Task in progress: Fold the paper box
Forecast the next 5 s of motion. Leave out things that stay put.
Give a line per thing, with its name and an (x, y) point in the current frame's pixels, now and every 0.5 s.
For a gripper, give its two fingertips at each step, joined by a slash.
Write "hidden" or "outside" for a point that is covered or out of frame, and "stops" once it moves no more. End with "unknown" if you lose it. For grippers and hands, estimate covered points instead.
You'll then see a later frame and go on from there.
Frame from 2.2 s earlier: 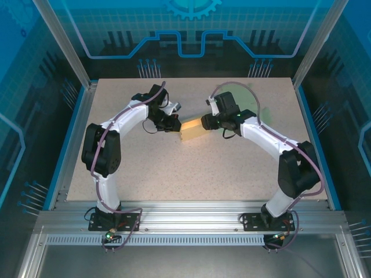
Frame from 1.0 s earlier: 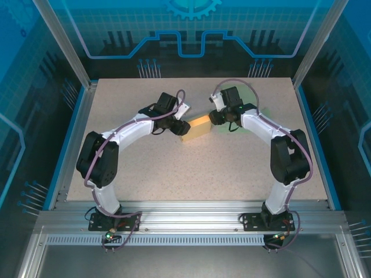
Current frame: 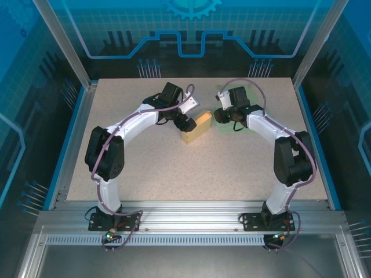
robot's left gripper: (184, 113)/(193, 126) (185, 118)/(195, 131) (187, 124)/(192, 132) (187, 127)/(189, 133) (186, 127)/(188, 135) (188, 126)/(189, 133) stops
robot's right gripper: (217, 115)/(223, 112) (218, 113)/(224, 111) (219, 113)/(225, 111) (221, 121)/(225, 119) (218, 125)/(224, 121) (217, 127)/(224, 121) (215, 124)/(220, 119) (215, 123)/(217, 121) (214, 121)/(214, 121) stops

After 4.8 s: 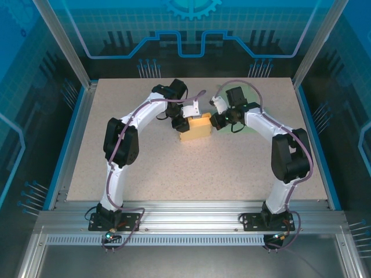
robot's left gripper: (186, 125)/(187, 130) (187, 120)/(190, 131) (180, 113)/(186, 121) (174, 124)/(181, 127) (172, 125)/(178, 128) (175, 128)/(177, 129) (179, 128)/(179, 128) (179, 126)/(180, 126) (179, 123)/(180, 123) (179, 124)/(179, 124) (179, 128)/(179, 127)

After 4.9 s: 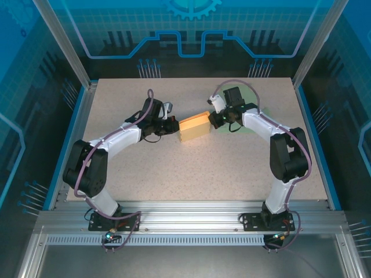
yellow paper box: (194, 126) (194, 126) (193, 126) (194, 125) (196, 125) (196, 124) (195, 124) (195, 125) (193, 128) (190, 134) (190, 135)
robot's left gripper: (179, 128)/(179, 128) (178, 127)/(178, 127) (178, 126)/(178, 126) (179, 125)/(179, 125) (179, 125)/(179, 125) (178, 125)/(181, 125) (172, 130)/(188, 129) (173, 122)/(183, 118) (177, 122)/(179, 121) (172, 134)/(175, 133) (164, 141)/(172, 139)
robot's right gripper: (210, 120)/(210, 120) (210, 120)/(210, 120) (209, 121)/(213, 119) (204, 122)/(214, 118) (206, 108)/(217, 109) (206, 116)/(215, 117) (206, 114)/(212, 115) (206, 115)/(212, 116) (207, 118)/(211, 118) (204, 128)/(209, 128) (209, 148)/(216, 148)

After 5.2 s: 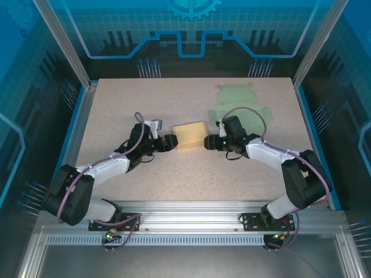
yellow paper box: (190, 135) (186, 132) (175, 128) (169, 126) (169, 126) (169, 126) (169, 126) (169, 126) (169, 126) stops
green paper box blank: (239, 110) (239, 110) (239, 110) (239, 110) (239, 110) (239, 109) (242, 112) (242, 124) (231, 134) (231, 133) (230, 130)
robot's left gripper: (167, 140)/(177, 139) (168, 144)/(183, 149) (147, 138)/(164, 138) (146, 127)/(165, 126) (209, 114)/(226, 116) (208, 118)/(219, 115) (211, 119)/(212, 119) (200, 119)/(210, 114) (203, 118)/(213, 112) (193, 120)/(204, 114) (201, 128)/(209, 125)
robot's right gripper: (206, 143)/(217, 143) (197, 135)/(207, 136) (176, 127)/(185, 128) (225, 106)/(237, 110) (264, 120)/(277, 127) (263, 114)/(269, 117) (263, 125)/(263, 125) (258, 144)/(258, 144) (253, 147)/(254, 148) stops

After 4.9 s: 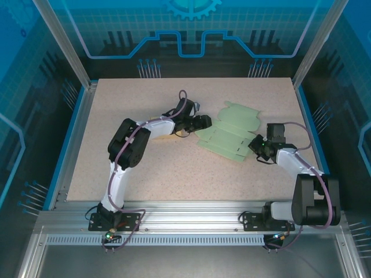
green paper box blank: (230, 131) (230, 124) (229, 116) (233, 122) (231, 123) (230, 122) (229, 119) (224, 123) (218, 132) (209, 147) (210, 149)
robot's left gripper: (199, 127)/(210, 124) (206, 121)/(206, 121) (209, 102)/(209, 103) (210, 104)/(210, 105) (208, 102)/(208, 110) (178, 95)/(185, 112) (187, 93)/(188, 105) (196, 103)/(197, 108) (203, 101)/(203, 102) (213, 125)/(213, 126) (214, 127)/(214, 128)
robot's right gripper: (252, 146)/(252, 146) (247, 145)/(252, 148) (243, 105)/(255, 103) (213, 101)/(219, 92) (211, 105)/(211, 105) (218, 97)/(218, 97) (217, 95)/(217, 95) (219, 90)/(219, 90) (231, 109)/(237, 107) (252, 121)/(266, 126) (250, 130)/(259, 137)

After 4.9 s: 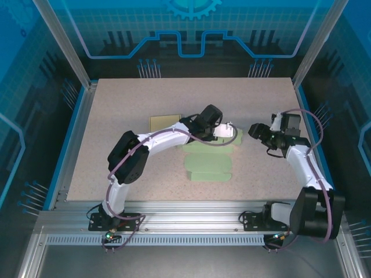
green paper box blank: (209, 152) (214, 139) (214, 135) (213, 133) (212, 133) (212, 133) (211, 133) (212, 135) (214, 138) stops
robot's left gripper: (215, 128)/(215, 129) (219, 116)/(219, 117) (222, 113)/(222, 113) (221, 114)/(221, 114) (214, 119)/(215, 135) (202, 115)/(204, 131) (205, 112)/(206, 125) (204, 116)/(205, 123) (204, 118)/(204, 123) (207, 118)/(207, 122) (209, 115)/(210, 120)
robot's right gripper: (250, 130)/(261, 137) (247, 121)/(255, 128) (238, 110)/(244, 115) (231, 112)/(232, 115) (229, 113)/(230, 114) (229, 114)/(230, 115) (229, 114)/(230, 115) (229, 115)/(230, 116) (234, 112)/(239, 117) (238, 114)/(244, 118) (235, 105)/(242, 109)

